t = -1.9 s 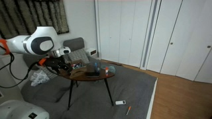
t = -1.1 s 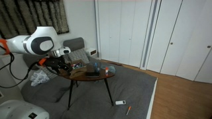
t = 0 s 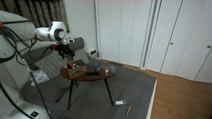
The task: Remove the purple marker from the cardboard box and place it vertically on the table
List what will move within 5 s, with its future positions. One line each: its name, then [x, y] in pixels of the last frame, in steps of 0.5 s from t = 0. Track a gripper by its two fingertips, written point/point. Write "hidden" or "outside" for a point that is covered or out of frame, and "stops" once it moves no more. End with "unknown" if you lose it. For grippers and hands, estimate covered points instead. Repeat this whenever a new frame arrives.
gripper: [73, 60]/[65, 59] [75, 59]/[68, 57] [75, 58]/[69, 57] [77, 60]/[70, 58] [78, 63]/[72, 61] [78, 63]/[74, 62] [79, 64]/[76, 63] [78, 64]/[77, 64] [79, 64]/[76, 63] [78, 65]/[77, 64] [78, 61]/[77, 61]

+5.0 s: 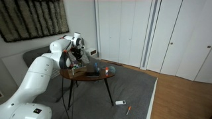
purple marker: [79, 61] [76, 56] [74, 54] [69, 54] [62, 57] [60, 58] [60, 58] [60, 58] [61, 60] [61, 61] [61, 63]
gripper: [78, 61]/[77, 61] [79, 55]/[78, 55] [77, 51]/[76, 51] [71, 51]/[70, 52] [63, 54]/[62, 54] [61, 56]/[60, 56] [61, 56]/[60, 56] [59, 54]/[58, 54] [61, 56]/[60, 56] [62, 58]/[60, 58] [61, 59]/[60, 59]

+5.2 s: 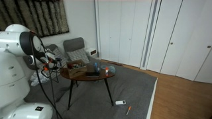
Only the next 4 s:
purple marker: [60, 63] [61, 65] [61, 67] stops
gripper: [61, 60]/[59, 60] [61, 62]/[59, 62] [61, 64]/[60, 64] [61, 66]/[60, 66] [62, 67]/[60, 67] [63, 67]/[58, 67] [62, 66]/[55, 65] [60, 63]/[53, 62] [61, 57]/[54, 56]

